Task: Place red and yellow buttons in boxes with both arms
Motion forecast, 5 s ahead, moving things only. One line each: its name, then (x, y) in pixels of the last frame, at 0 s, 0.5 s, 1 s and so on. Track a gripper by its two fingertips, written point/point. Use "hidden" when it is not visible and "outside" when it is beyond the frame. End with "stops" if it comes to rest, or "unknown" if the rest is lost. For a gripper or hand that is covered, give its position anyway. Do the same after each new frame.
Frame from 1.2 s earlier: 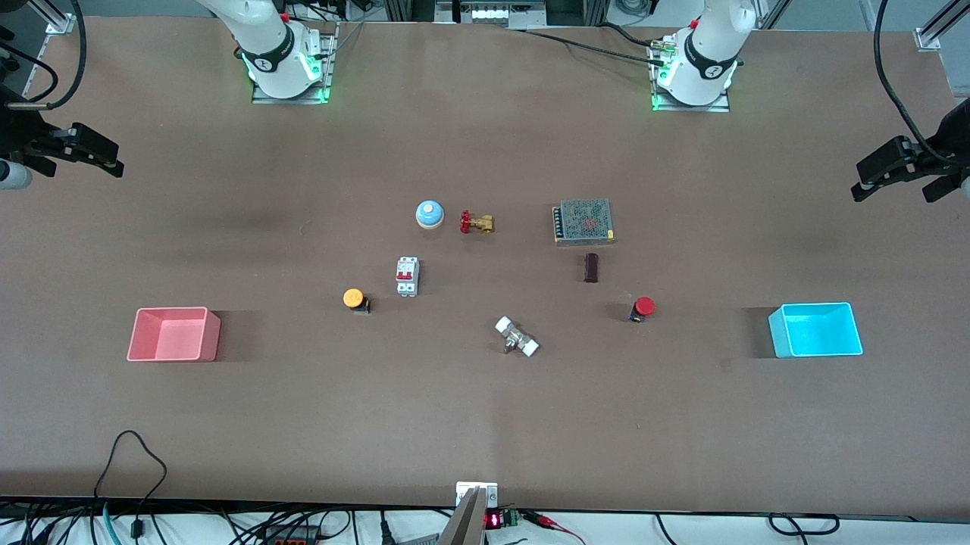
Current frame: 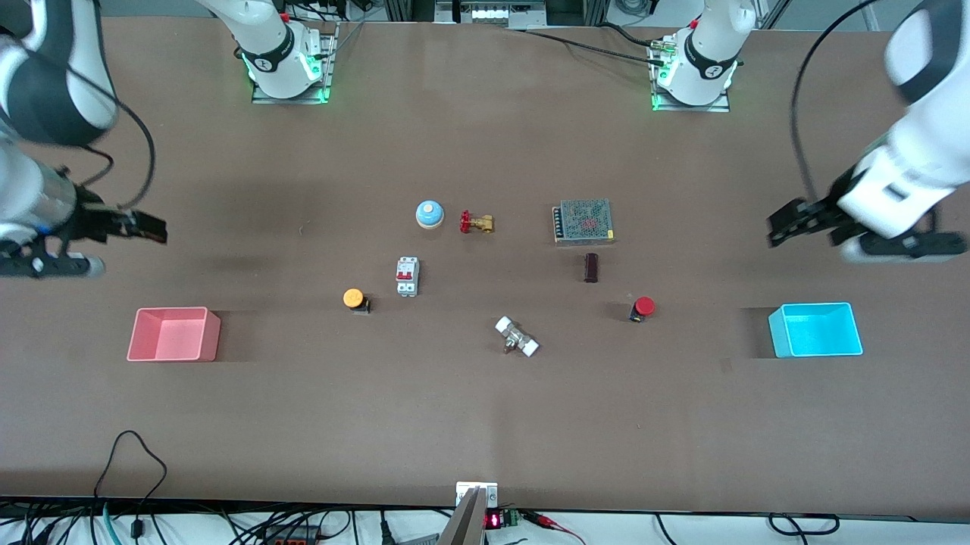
yellow push button: (356, 300) (356, 300) (356, 300) (356, 300) (356, 300) (356, 300) (356, 300) (354, 310) (262, 327) (181, 326) (166, 326)
red push button: (641, 309) (641, 309) (641, 309) (641, 309) (641, 309) (657, 314) (673, 319) (745, 329) (811, 328) (825, 329) (820, 330)
robot's left gripper: (774, 241)/(831, 240) (690, 293)/(738, 290) (647, 307)/(689, 304) (624, 306)/(664, 302) (625, 307)/(655, 304) (632, 308)/(648, 305) (665, 316)/(682, 313) (736, 326)/(754, 325) (809, 323)/(828, 324) (826, 321)/(844, 323) (805, 326)/(826, 329)
robot's right gripper: (106, 237)/(161, 238) (183, 279)/(228, 278) (256, 290)/(299, 284) (316, 296)/(357, 290) (335, 294)/(375, 290) (333, 299)/(373, 297) (338, 302)/(372, 300) (346, 305)/(364, 305) (254, 334)/(273, 335) (158, 322)/(177, 323) (163, 324)/(181, 324)

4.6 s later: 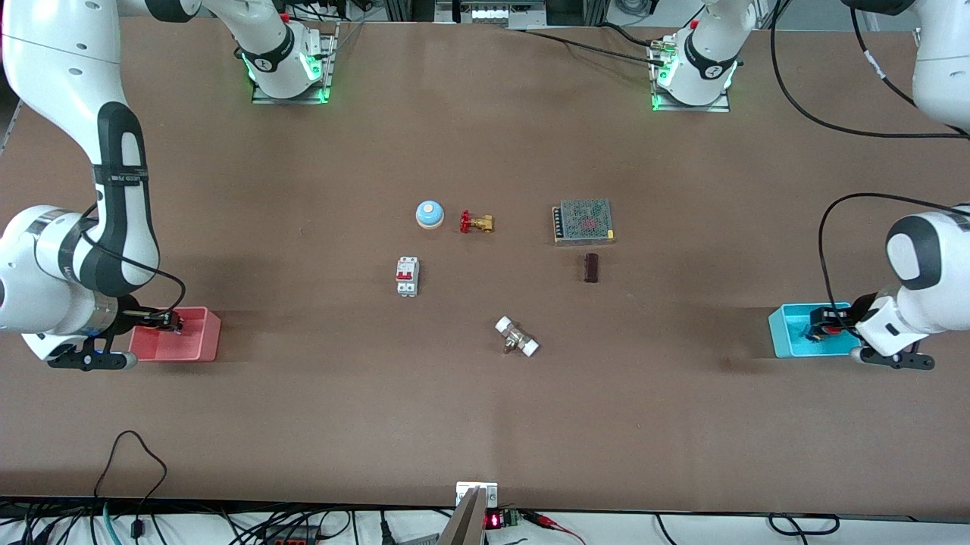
robot's left gripper: (816, 324)/(833, 326) (804, 327)/(833, 331) (809, 337)/(855, 343) (779, 332)/(828, 334) (796, 274)/(853, 275) (825, 220)/(890, 223) (832, 209)/(899, 212) (831, 208)/(897, 212) (844, 201)/(911, 203) (849, 195)/(915, 197) (852, 194)/(919, 195)
robot's right gripper: (155, 320)/(174, 321) (164, 325)/(182, 325) (162, 331)/(181, 330) (158, 333)/(186, 333) (142, 334)/(185, 333) (117, 295)/(164, 290) (96, 215)/(151, 213) (62, 204)/(121, 205) (66, 190)/(124, 190) stops

